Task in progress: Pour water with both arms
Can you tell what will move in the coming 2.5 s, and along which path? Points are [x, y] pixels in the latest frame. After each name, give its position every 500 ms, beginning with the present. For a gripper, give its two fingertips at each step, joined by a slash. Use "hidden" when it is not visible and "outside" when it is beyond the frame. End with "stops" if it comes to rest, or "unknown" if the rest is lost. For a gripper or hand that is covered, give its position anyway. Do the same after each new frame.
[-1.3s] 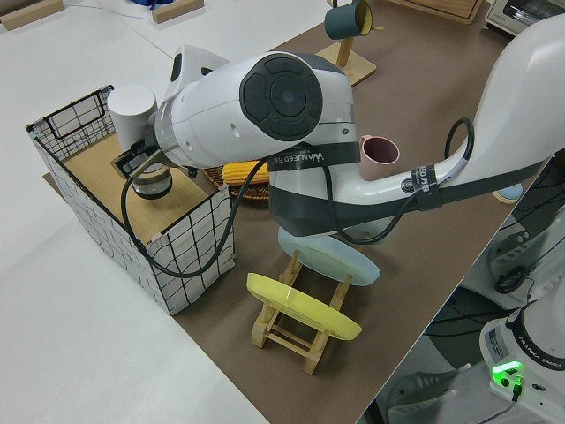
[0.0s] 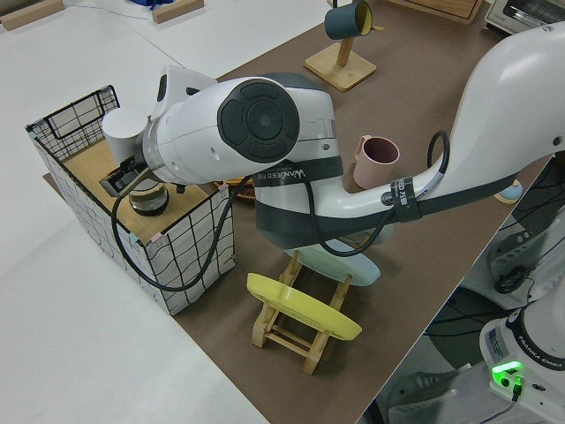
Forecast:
black robot gripper: [131, 184]/[169, 164] [142, 182]/[182, 161] [152, 180]/[194, 157] [167, 174]/[211, 150] [236, 116]/[277, 91] [300, 62]/[338, 37]

